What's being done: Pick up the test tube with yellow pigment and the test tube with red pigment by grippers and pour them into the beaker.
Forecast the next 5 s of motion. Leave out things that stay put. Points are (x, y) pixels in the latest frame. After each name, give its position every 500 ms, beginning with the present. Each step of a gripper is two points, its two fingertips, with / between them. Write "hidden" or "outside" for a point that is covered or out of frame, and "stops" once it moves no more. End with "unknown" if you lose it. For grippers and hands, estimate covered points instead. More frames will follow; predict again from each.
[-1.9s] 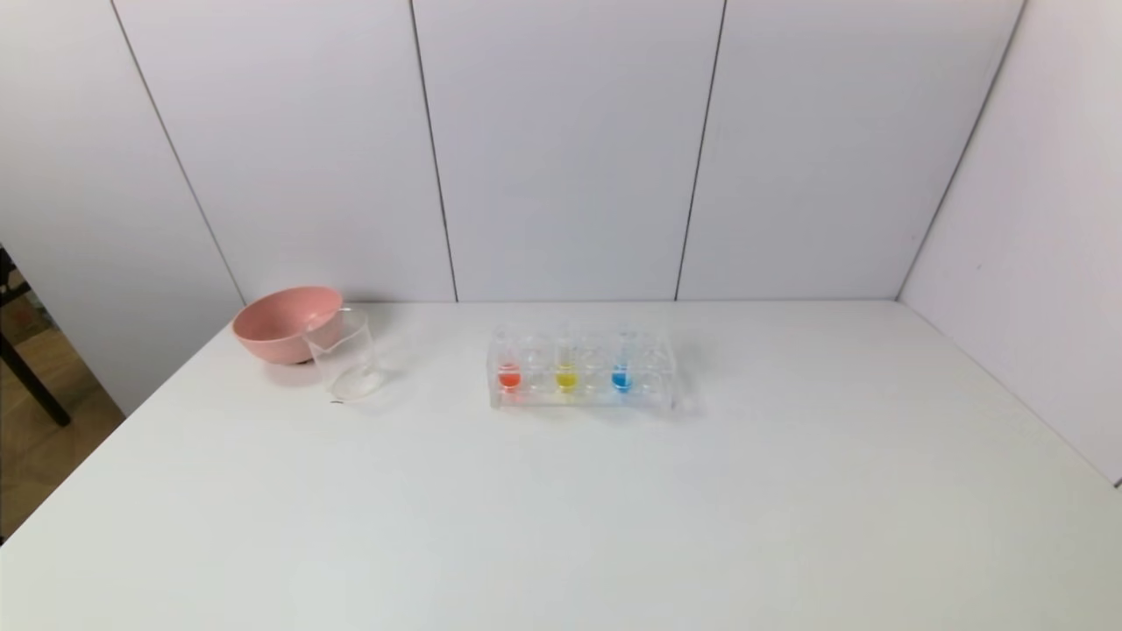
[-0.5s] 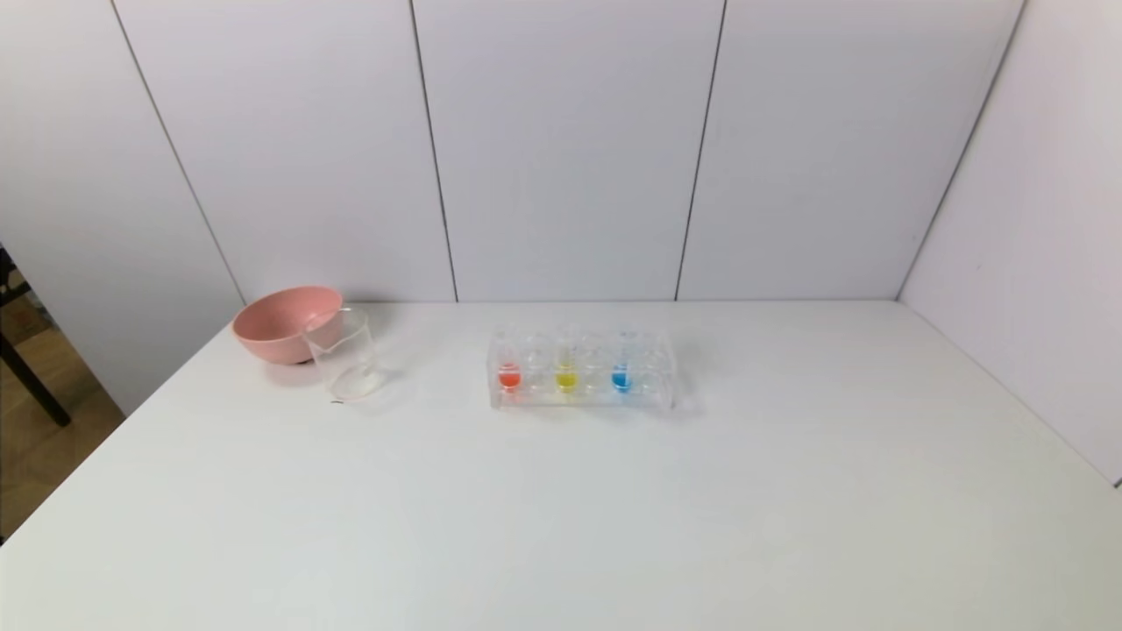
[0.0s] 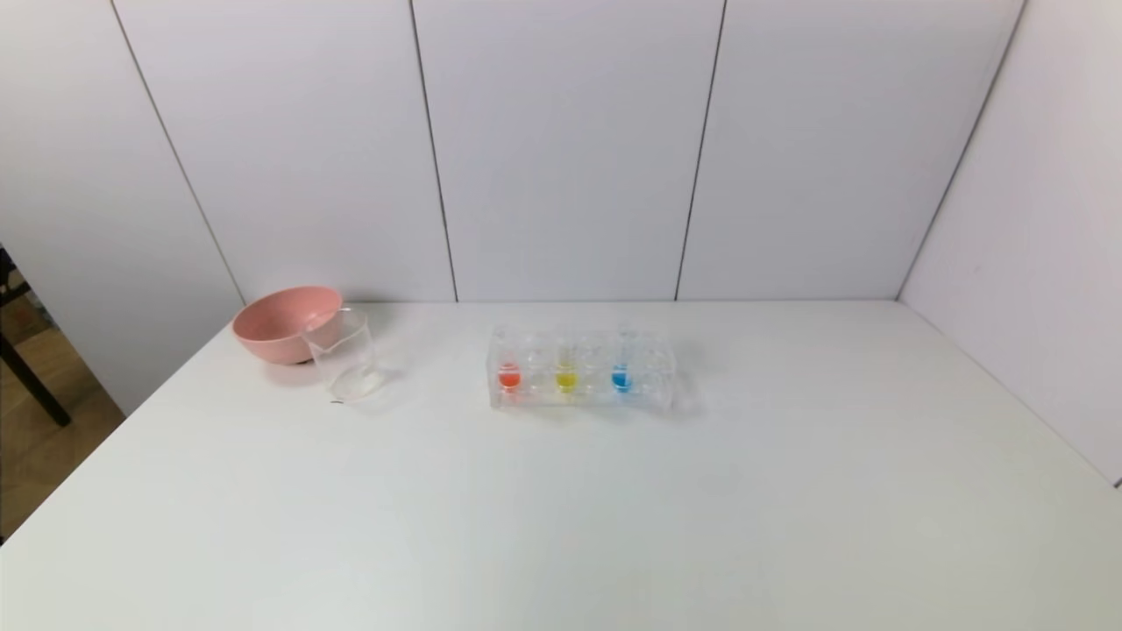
robot's left gripper: outside (140, 211)/(245, 211) (321, 235)/(390, 248) (384, 265)/(434, 289) (432, 293)/(465, 335) (454, 295)/(484, 338) (476, 306)/(504, 347) (486, 312)/(514, 351) (499, 318)/(526, 357) (506, 321)/(533, 358) (520, 333)/(530, 347)

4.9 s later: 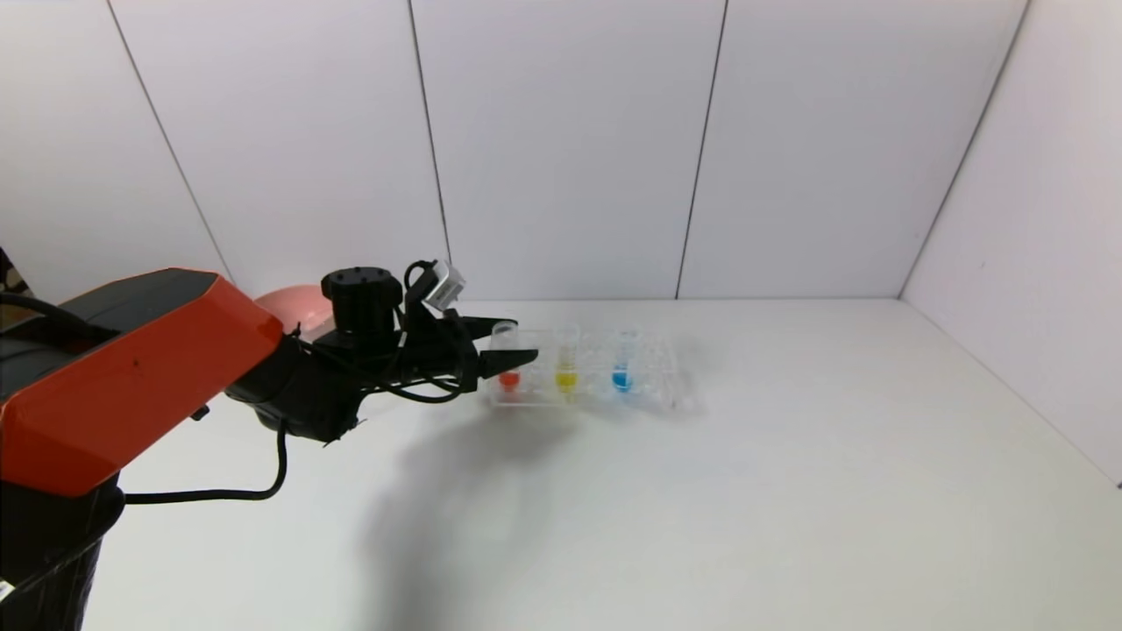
test tube with red pigment: (507, 359) (507, 358) (507, 358) (505, 354) (504, 343) (503, 332) (505, 321) (499, 306) (486, 286) (453, 258) (409, 238)
robot's left gripper: (515, 328)/(532, 351) (523, 336)/(529, 345) (522, 335)/(529, 344) (519, 329)/(526, 338) (519, 319)/(526, 328) (520, 305)/(527, 314) (520, 295)/(527, 304) (517, 283)/(525, 292) (501, 259)/(509, 267) (465, 225)/(476, 231) (417, 205)/(430, 210)

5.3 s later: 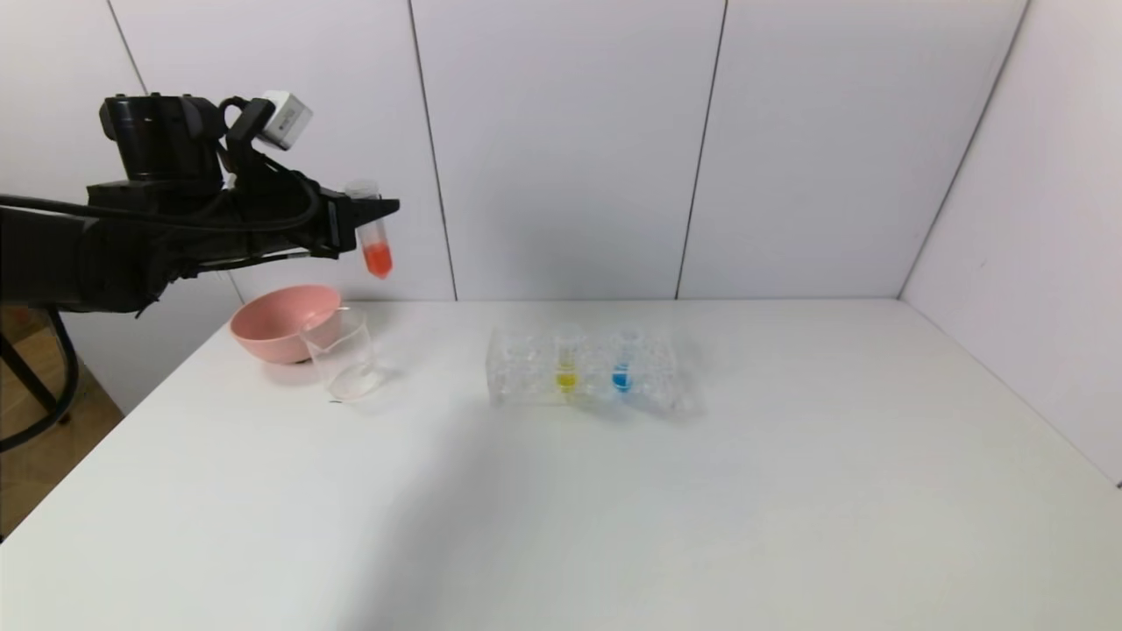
test tube with red pigment: (370, 228) (279, 219) (216, 221) (204, 234) (228, 254) (239, 269) (241, 277) (236, 269) (227, 264) (217, 267) (210, 280)
robot's left gripper: (374, 200)/(387, 204) (276, 185)/(291, 186) (201, 187)/(216, 187) (204, 204)/(216, 204) (234, 223)/(245, 225) (253, 250)/(265, 254) (254, 252)/(265, 259) (249, 241)/(260, 249) (241, 236)/(252, 244) (230, 244)/(241, 253) (232, 263)/(242, 274)

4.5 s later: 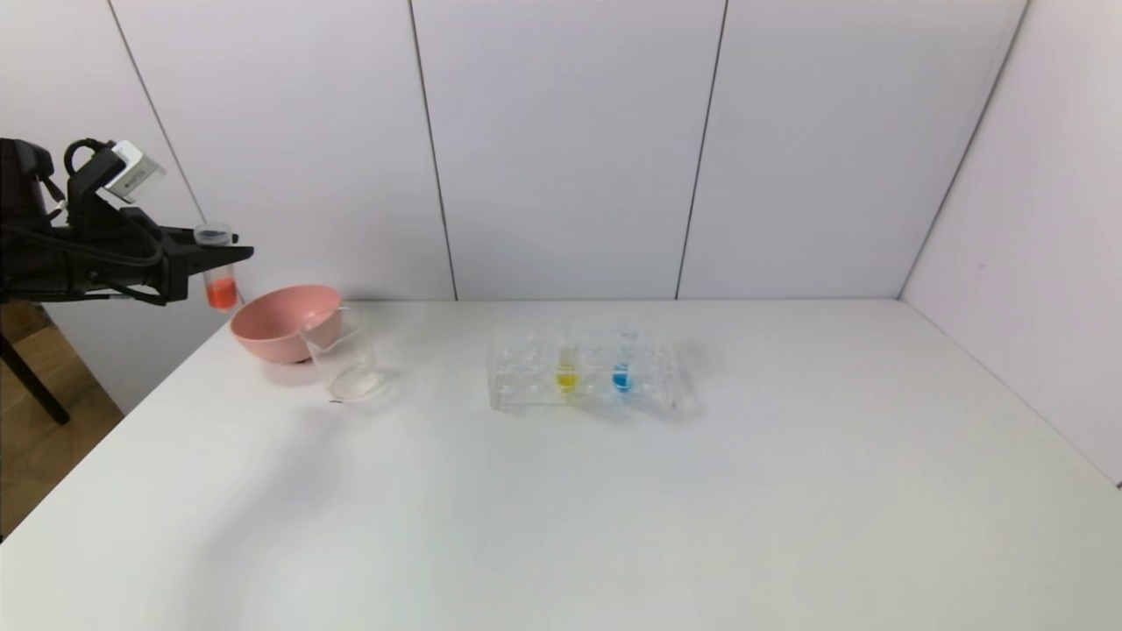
test tube with red pigment: (217, 266) (211, 280) (204, 293) (203, 303) (211, 307) (219, 310) (227, 309) (236, 308) (244, 306) (252, 304) (260, 302)
robot's left gripper: (231, 242)/(242, 251) (232, 263)/(242, 274) (225, 274)/(235, 286) (229, 286)/(234, 300) (246, 291)/(249, 306) (251, 298)/(252, 314) (246, 306)/(247, 322) (259, 300)/(260, 316) (272, 298)/(273, 314) (284, 296)/(285, 312) (289, 297)/(290, 313)

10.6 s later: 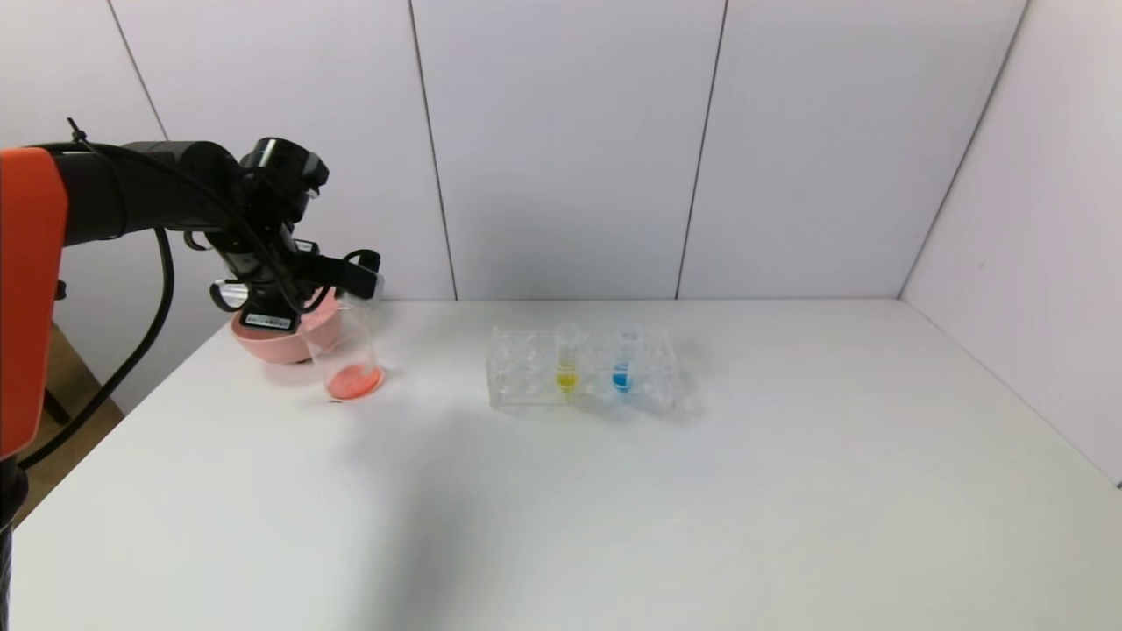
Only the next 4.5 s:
test tube with red pigment: (272, 305) (272, 303) (273, 302) (256, 264) (235, 221) (235, 216) (255, 252) (269, 276) stops
robot's left gripper: (300, 300)/(295, 317) (300, 298)/(295, 315) (300, 296)/(297, 313) (292, 259)/(298, 275) (284, 168)/(300, 180) (253, 184)/(272, 187) (258, 228)/(277, 229) (272, 252)/(290, 253) stops

